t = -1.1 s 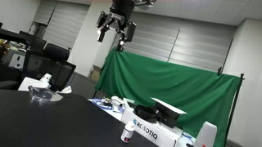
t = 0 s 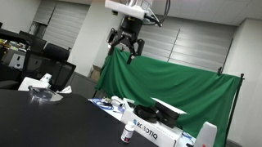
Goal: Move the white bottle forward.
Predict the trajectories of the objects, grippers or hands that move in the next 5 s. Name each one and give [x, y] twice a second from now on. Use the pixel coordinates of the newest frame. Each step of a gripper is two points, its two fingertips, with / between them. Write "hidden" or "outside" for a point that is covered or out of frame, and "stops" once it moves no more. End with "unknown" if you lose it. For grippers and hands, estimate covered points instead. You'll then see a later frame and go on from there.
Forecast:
gripper: [127, 63]/[110, 55] [140, 79]/[125, 73] [152, 88]/[138, 83] [154, 90]/[139, 85] [154, 90]/[139, 85] [154, 90]/[139, 85] [152, 96]/[138, 91] [150, 102]/[136, 97] [146, 107]/[133, 101] [144, 112]/[130, 107] [141, 119]/[128, 113]

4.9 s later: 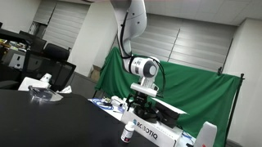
white pill bottle: [128, 132] [128, 132] [128, 132] [128, 132] [128, 131] [129, 128] [130, 124] [126, 127] [110, 140] [98, 145] [93, 145]
gripper: [142, 117]/[128, 112] [139, 122]/[126, 116] [139, 124]/[125, 118] [138, 127]/[125, 120] [135, 128]/[128, 124] [140, 125]/[134, 122] [142, 115]/[135, 112] [137, 119]/[130, 115] [126, 129]/[117, 123] outside/[98, 141] outside

